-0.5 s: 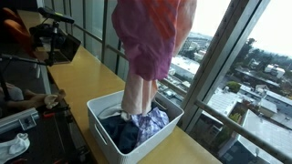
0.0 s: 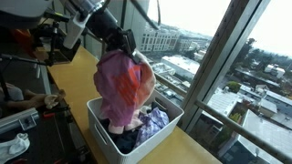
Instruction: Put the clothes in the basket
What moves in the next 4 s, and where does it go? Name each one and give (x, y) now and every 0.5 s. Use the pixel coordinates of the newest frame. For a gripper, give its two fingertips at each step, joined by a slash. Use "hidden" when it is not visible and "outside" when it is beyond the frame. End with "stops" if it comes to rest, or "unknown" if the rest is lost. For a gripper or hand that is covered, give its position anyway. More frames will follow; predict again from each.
purple shirt with orange print: (120, 87) (122, 96) (125, 106) (128, 116) (129, 125) stops
pale pink garment: (133, 92) (134, 97) (135, 102) (136, 107) (136, 113) (136, 114) (135, 112) (135, 110) (135, 109)
gripper: (139, 61)/(136, 62) (128, 78)/(126, 79) (140, 82)/(138, 83) (148, 97)/(146, 97) (151, 115)/(148, 115) (155, 116)/(144, 116) (153, 102)/(139, 103) (146, 91)/(132, 92) (147, 89)/(133, 90)

